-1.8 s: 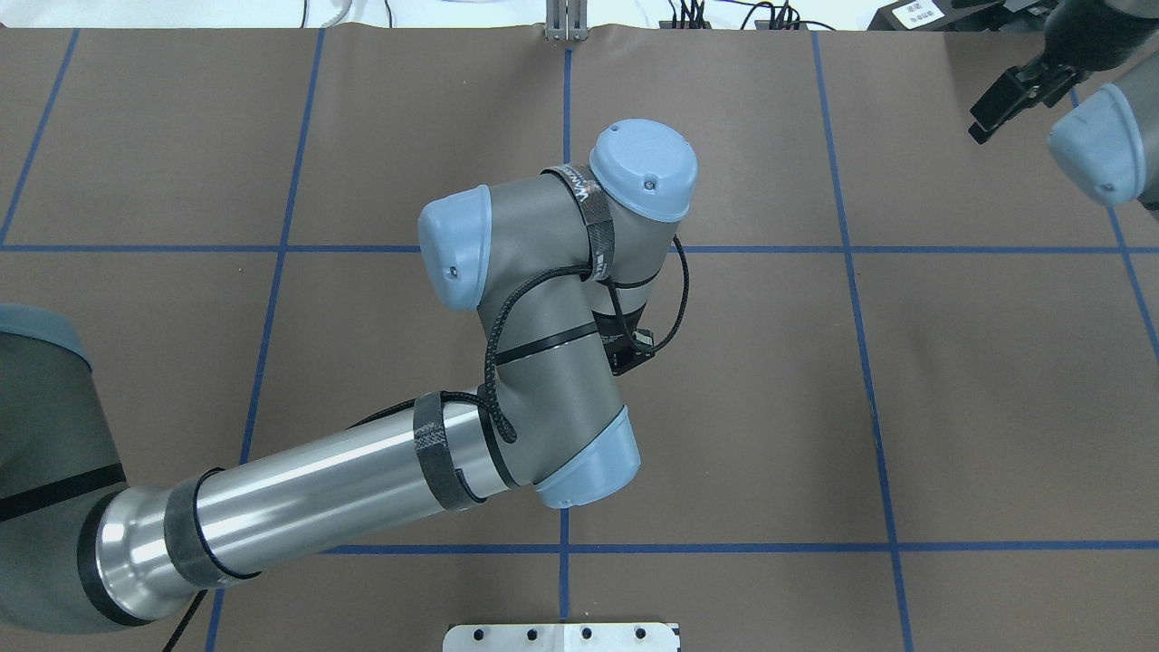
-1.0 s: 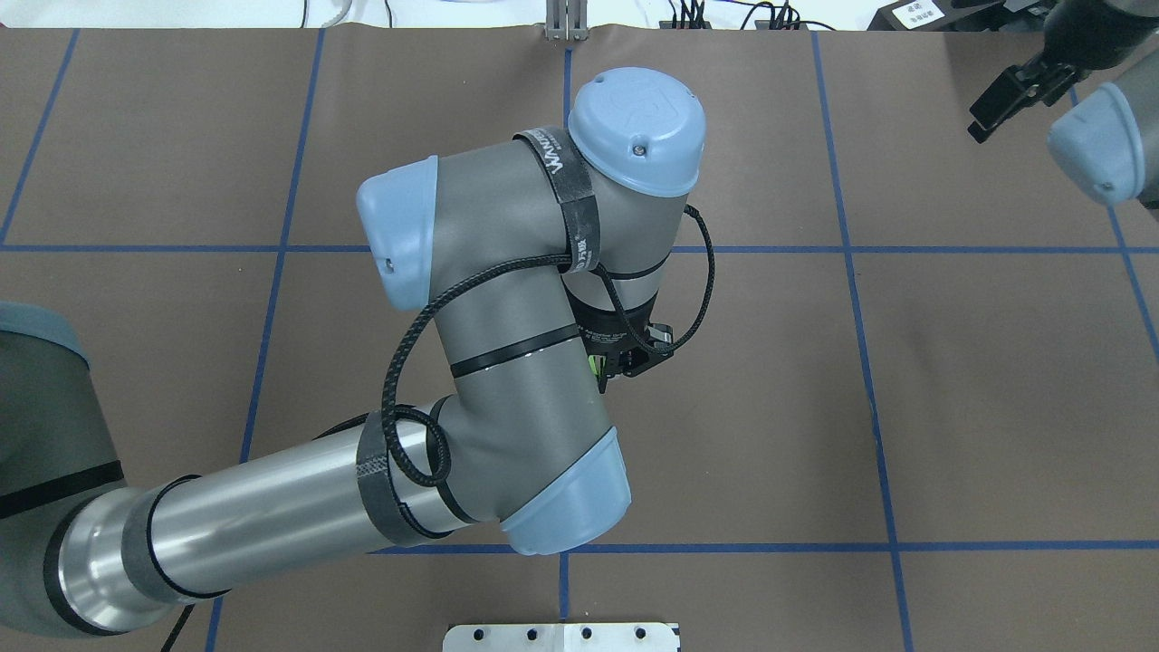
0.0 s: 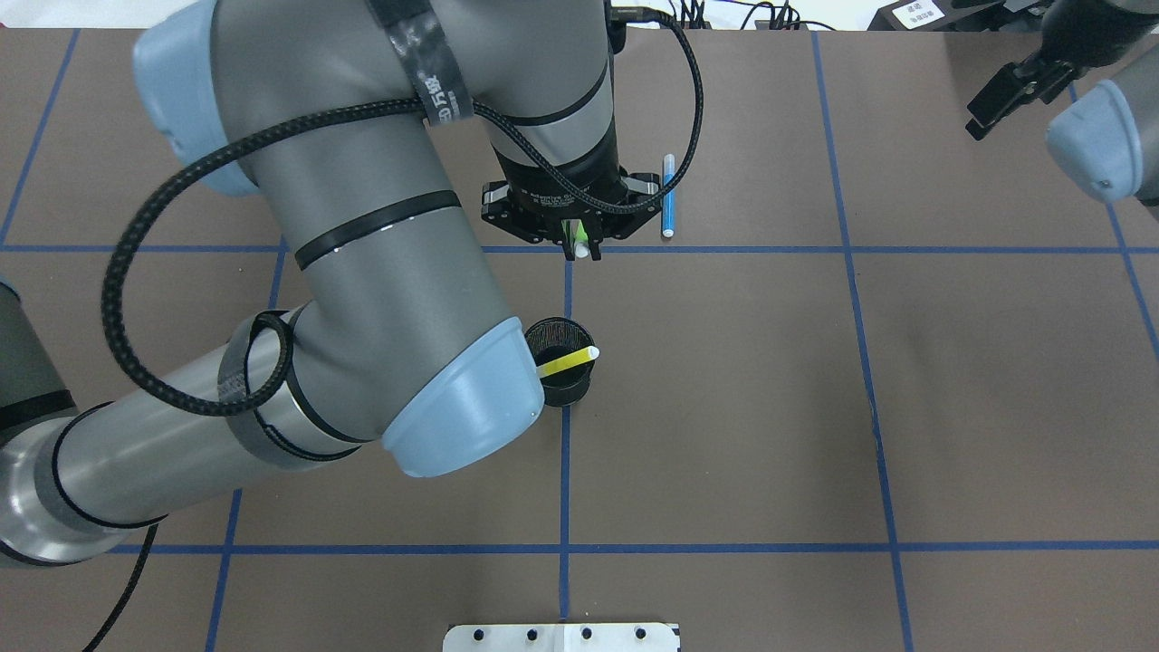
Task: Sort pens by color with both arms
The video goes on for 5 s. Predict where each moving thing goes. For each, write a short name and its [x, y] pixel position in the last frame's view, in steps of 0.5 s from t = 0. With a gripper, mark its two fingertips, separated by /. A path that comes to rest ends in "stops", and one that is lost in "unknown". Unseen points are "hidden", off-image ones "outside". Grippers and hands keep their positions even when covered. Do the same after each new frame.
green marker: [579, 237] hidden hidden [538, 116] [516, 154] [518, 176] stops
robot's left gripper: [575, 254]/[593, 253] [561, 161]/[577, 159] [556, 125]/[570, 124] [522, 144]/[535, 146] [503, 175]/[515, 178] [495, 181]/[524, 188] [503, 162]/[551, 174] [436, 149]/[508, 164] [296, 152]/[377, 181] [149, 144]/[226, 187] [124, 139]/[201, 184]
robot's right gripper: [973, 134]/[1037, 99] [973, 134]/[1037, 100] [973, 134]/[1037, 100] [973, 134]/[1037, 100] [972, 133]/[1036, 99] [972, 133]/[1036, 99] [960, 125]/[1027, 93] [894, 128]/[966, 104] [763, 152]/[841, 142] [658, 240]/[736, 232] [600, 340]/[669, 323]

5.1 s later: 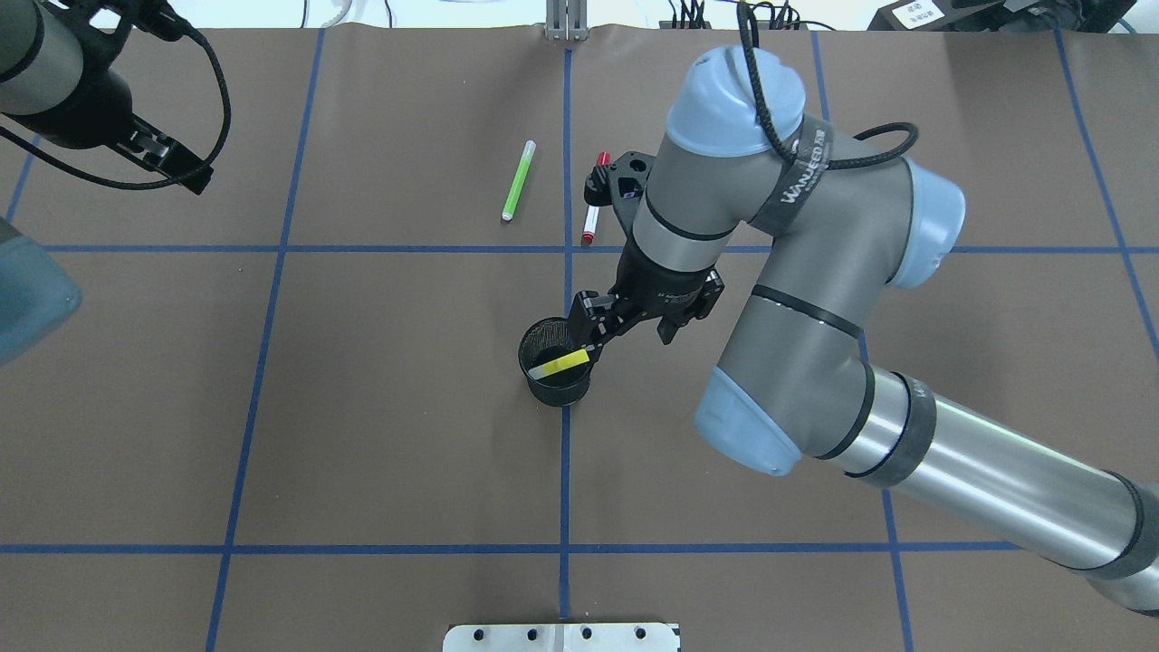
yellow marker: [563, 362] [563, 362] [563, 362] [562, 364] [561, 366] [563, 361] [568, 348] [583, 288] [598, 227] hidden hidden
robot's left gripper: [124, 139]/[201, 183] [124, 138]/[202, 182] [125, 139]/[203, 183] [126, 139]/[204, 182] [128, 138]/[205, 182] [129, 138]/[206, 181] [128, 137]/[206, 180] [129, 136]/[207, 180] [130, 137]/[208, 181] [123, 131]/[201, 174] [67, 90]/[141, 134]
robot's right gripper: [594, 351]/[662, 334] [543, 370]/[608, 353] [562, 367]/[610, 352] [569, 370]/[607, 357] [579, 368]/[597, 362] [576, 368]/[590, 363] [568, 358]/[582, 353] [580, 303]/[596, 299] [591, 238]/[607, 236] [542, 176]/[557, 177] [481, 150]/[495, 153]

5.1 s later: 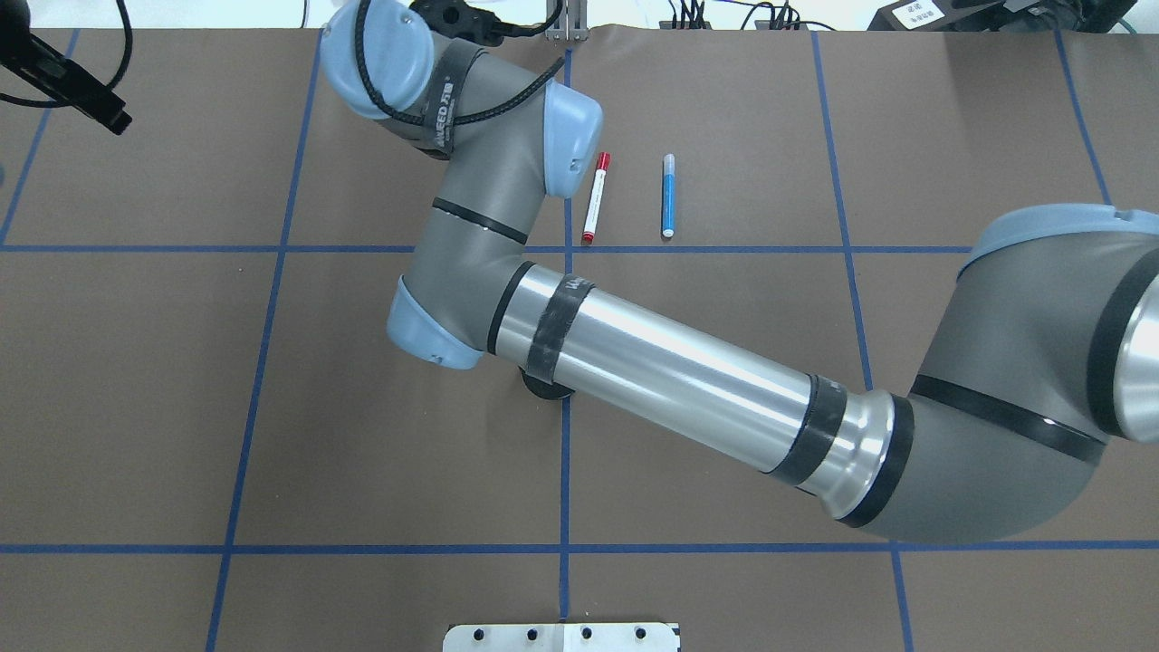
robot's left gripper: [52, 81]/[124, 125] [3, 54]/[74, 99] [1, 54]/[71, 99] [0, 54]/[71, 99] outside/[63, 99] outside outside outside outside outside outside
robot's right gripper: [470, 149]/[484, 152] [456, 157]/[469, 159] [454, 151]/[468, 154] [435, 145]/[476, 152] [415, 119]/[483, 126] [503, 51]/[577, 50] [683, 4]/outside [930, 20]/outside [1133, 113]/outside outside outside

